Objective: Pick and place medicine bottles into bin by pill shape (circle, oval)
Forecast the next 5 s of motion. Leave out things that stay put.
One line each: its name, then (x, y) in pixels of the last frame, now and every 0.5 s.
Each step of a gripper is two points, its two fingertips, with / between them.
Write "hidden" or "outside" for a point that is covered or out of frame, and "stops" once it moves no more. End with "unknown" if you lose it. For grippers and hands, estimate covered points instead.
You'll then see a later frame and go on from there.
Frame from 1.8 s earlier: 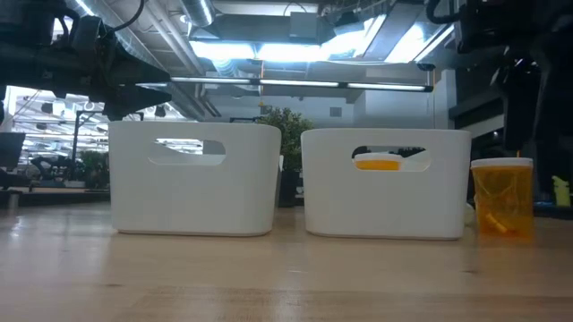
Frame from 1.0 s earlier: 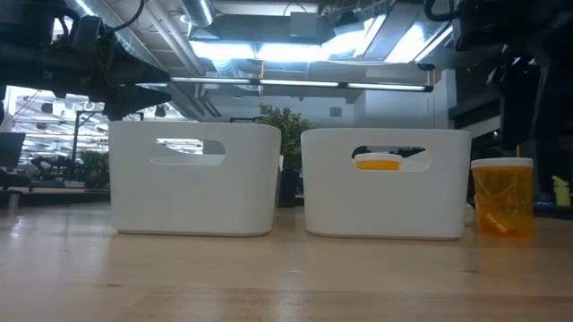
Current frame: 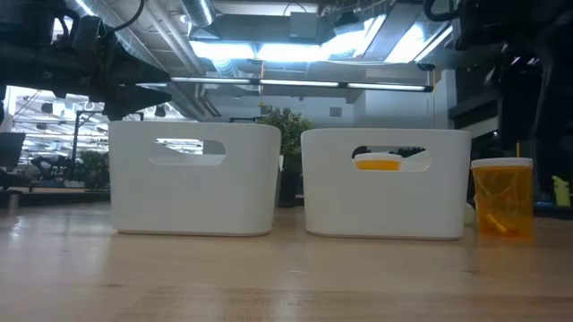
amber pill bottle with white cap: (503, 199) (503, 199) (503, 199) (503, 199) (503, 199) (503, 199) (504, 196) (505, 192) (506, 188) (462, 149) (418, 111)
robot's right gripper: (528, 116)/(495, 126) (526, 113)/(493, 125) (541, 117)/(519, 130) (548, 139)/(506, 141) (510, 154)/(484, 153) (495, 152)/(471, 153) (496, 159)/(472, 157) (490, 159)/(470, 156) (493, 152)/(483, 149) (420, 29)/(412, 43) (415, 75)/(402, 83)

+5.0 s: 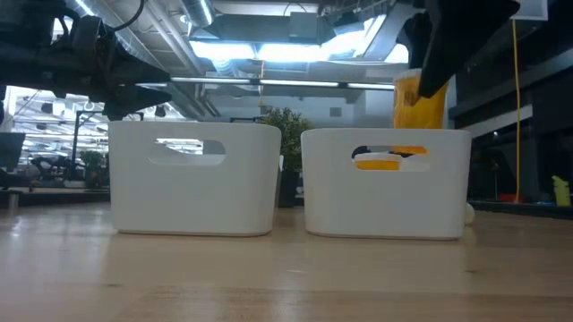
amber pill bottle with white cap: (418, 111) (404, 151) (402, 173) (399, 190) stops
robot's right gripper: (415, 75)/(402, 83) (397, 117)/(386, 120) (394, 126)/(385, 127) (399, 111)/(389, 112) (515, 76)/(493, 81) outside outside outside outside outside outside

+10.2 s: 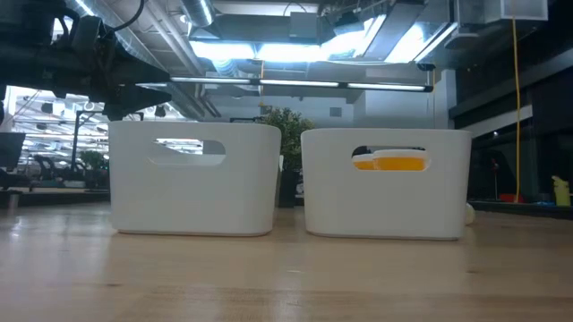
robot's right gripper: outside outside outside outside outside outside outside outside (279, 28)/(283, 37) (257, 133)/(259, 135) (259, 148)/(259, 147)

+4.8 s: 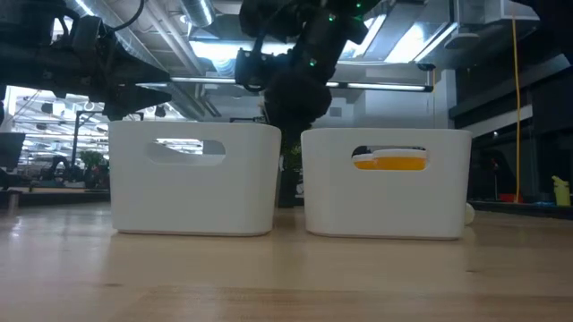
robot's right gripper: (259, 148)/(259, 148) (261, 149)/(260, 147) (267, 151)/(265, 148) (266, 151)/(263, 148) (267, 148)/(263, 145) (274, 117)/(269, 114) (453, 30)/(448, 38) outside/(571, 70) outside/(569, 130) (519, 145)/(523, 132) (501, 130)/(509, 116)

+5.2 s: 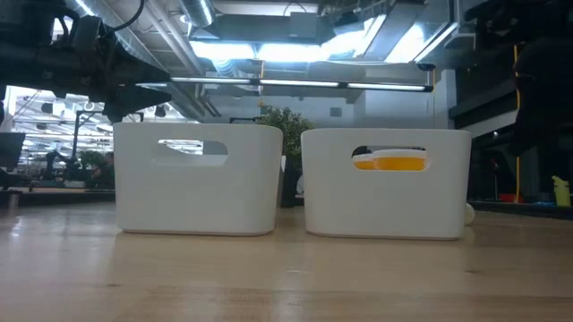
robot's right gripper: (500, 130)/(509, 117) (492, 101)/(510, 103) (472, 146)/(471, 141) (464, 151)/(458, 151) (455, 164)/(443, 164) (469, 175)/(432, 167) (468, 198)/(427, 187) (465, 198)/(433, 191) (462, 198)/(438, 193) (461, 198)/(452, 196) (483, 205)/(478, 205)

